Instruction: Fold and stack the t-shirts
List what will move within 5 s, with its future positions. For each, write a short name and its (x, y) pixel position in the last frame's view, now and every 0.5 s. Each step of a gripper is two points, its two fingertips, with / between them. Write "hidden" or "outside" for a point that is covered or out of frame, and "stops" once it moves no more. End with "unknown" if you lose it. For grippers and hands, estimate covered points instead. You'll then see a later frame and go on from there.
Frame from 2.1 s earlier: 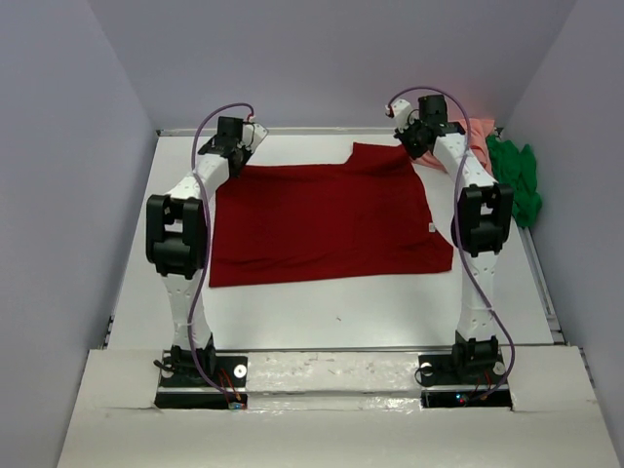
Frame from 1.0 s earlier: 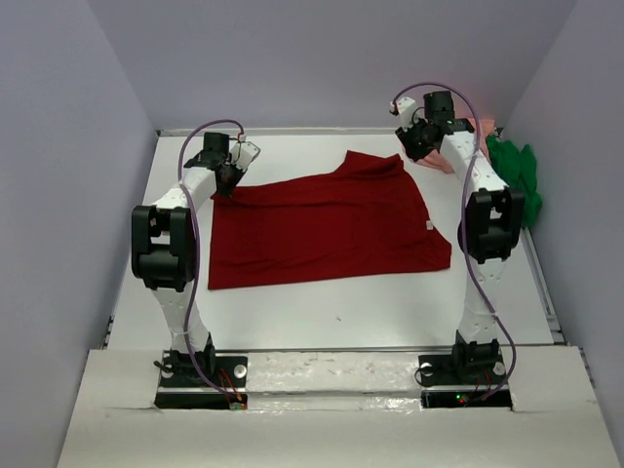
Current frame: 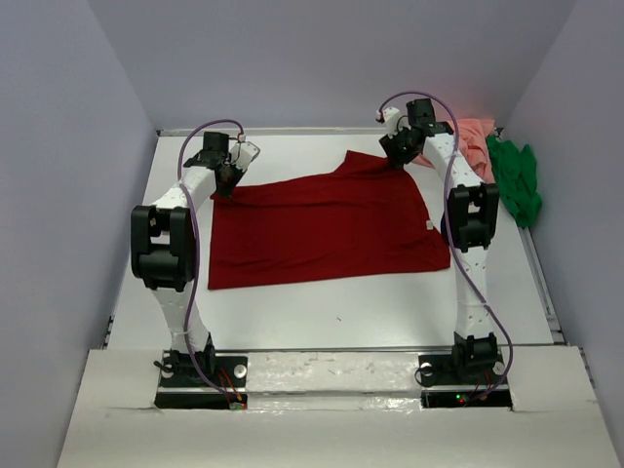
robot's right gripper: (390, 165)/(398, 158) (392, 158)/(400, 151) (396, 156)/(396, 156) (399, 159)/(399, 159) (410, 149)/(410, 149) (407, 168)/(409, 166) (397, 172)/(404, 166) (392, 174)/(402, 166) (392, 162)/(403, 152) (390, 164)/(399, 156) (394, 164)/(394, 164)

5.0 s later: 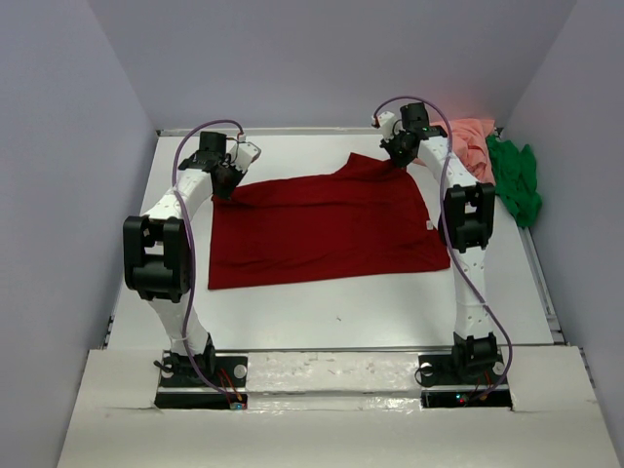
robot's left gripper: (228, 192)/(228, 192) (228, 192)/(228, 192) (227, 191)/(227, 191) (227, 199)/(227, 199) (226, 199)/(226, 199) (226, 208)/(226, 208) (226, 216)/(226, 216) (226, 218)/(226, 218) (225, 214)/(227, 216) (225, 225)/(227, 227) (222, 234)/(223, 234)
robot's right gripper: (394, 164)/(394, 164) (401, 165)/(401, 165) (405, 167)/(405, 167) (409, 184)/(409, 184) (411, 189)/(411, 189) (413, 191)/(413, 191) (414, 203)/(414, 203) (411, 223)/(417, 216) (408, 213)/(424, 198) (418, 223)/(438, 207) (417, 228)/(437, 213)

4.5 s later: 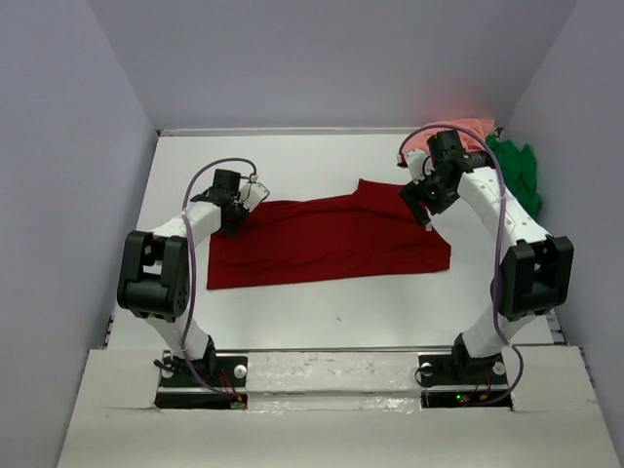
robot's left gripper: (225, 225)/(227, 227) (222, 234)/(223, 234) (227, 238)/(227, 238) (223, 234)/(232, 245) (209, 213)/(222, 225) (200, 201)/(215, 213) stops
robot's right gripper: (418, 223)/(438, 207) (417, 228)/(437, 213) (411, 221)/(431, 206) (390, 182)/(407, 170) (379, 183)/(394, 173) (382, 190)/(392, 183) (385, 192)/(388, 190) (389, 197)/(389, 197) (396, 197)/(396, 197) stops

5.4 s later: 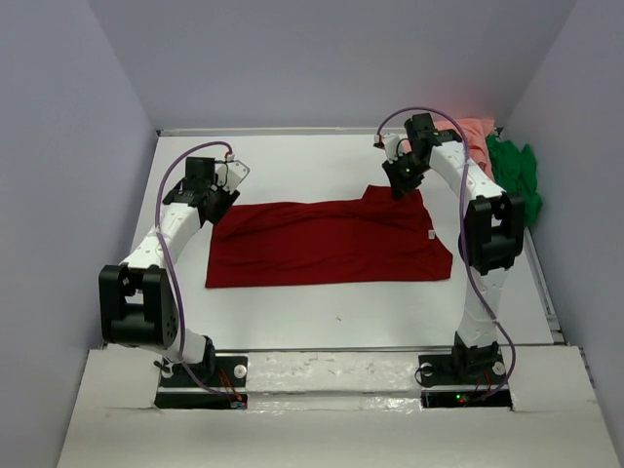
robot's left gripper: (201, 201)/(216, 213) (202, 203)/(216, 215) (201, 202)/(216, 213) (199, 202)/(215, 213) (200, 205)/(215, 217) (200, 211)/(215, 222) (199, 209)/(215, 221) (199, 213)/(214, 224) (200, 214)/(216, 225) stops
robot's right gripper: (393, 198)/(394, 197) (394, 197)/(394, 197) (397, 208)/(397, 208) (398, 222)/(398, 222) (398, 242)/(398, 242) (388, 258)/(400, 246) (386, 220)/(386, 220) (388, 220)/(388, 220) (388, 229)/(388, 229) (381, 259)/(381, 259) (387, 222)/(387, 222)

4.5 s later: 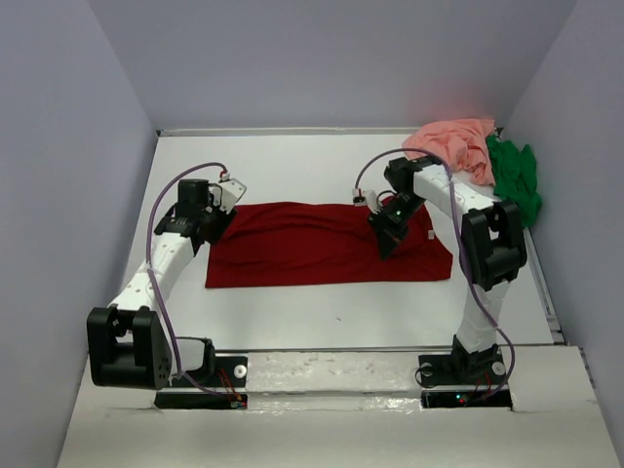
robot's left gripper: (200, 219)/(216, 230) (203, 217)/(219, 228) (209, 219)/(228, 231) (206, 220)/(226, 231) (200, 220)/(220, 231) stops
robot's right gripper: (381, 259)/(381, 259) (387, 222)/(387, 222) (389, 233)/(389, 233) (380, 246)/(380, 246) (383, 272)/(383, 272) (388, 237)/(388, 237) (388, 239)/(388, 239) (382, 244)/(382, 244) (364, 260)/(364, 260) (369, 258)/(369, 258) (377, 260)/(377, 260)

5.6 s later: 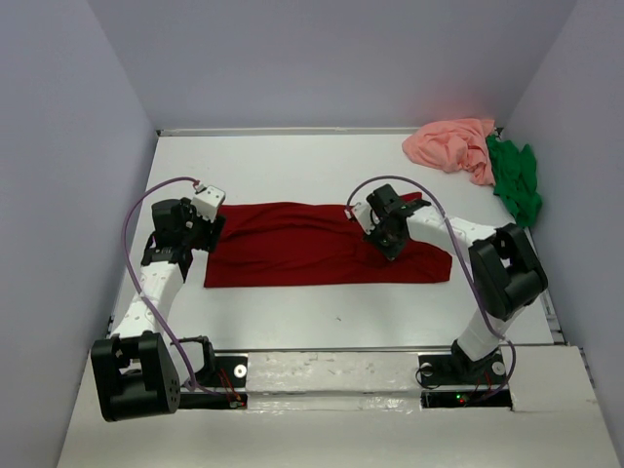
dark red t-shirt: (327, 245) (327, 245) (327, 244) (328, 243) (344, 235) (350, 232) stops
robot's left gripper: (196, 222)/(217, 232) (197, 222)/(218, 232) (198, 222)/(219, 232) (198, 223)/(219, 233) (199, 223)/(219, 234) (202, 222)/(223, 234) (243, 219)/(258, 237) (262, 206)/(273, 224) (309, 205)/(314, 226) stops
robot's right gripper: (387, 256)/(387, 256) (398, 262)/(398, 262) (406, 248)/(406, 248) (404, 236)/(404, 236) (419, 222)/(419, 222) (416, 214)/(420, 211) (412, 221)/(437, 204) (418, 245)/(442, 232) (415, 249)/(439, 236) stops

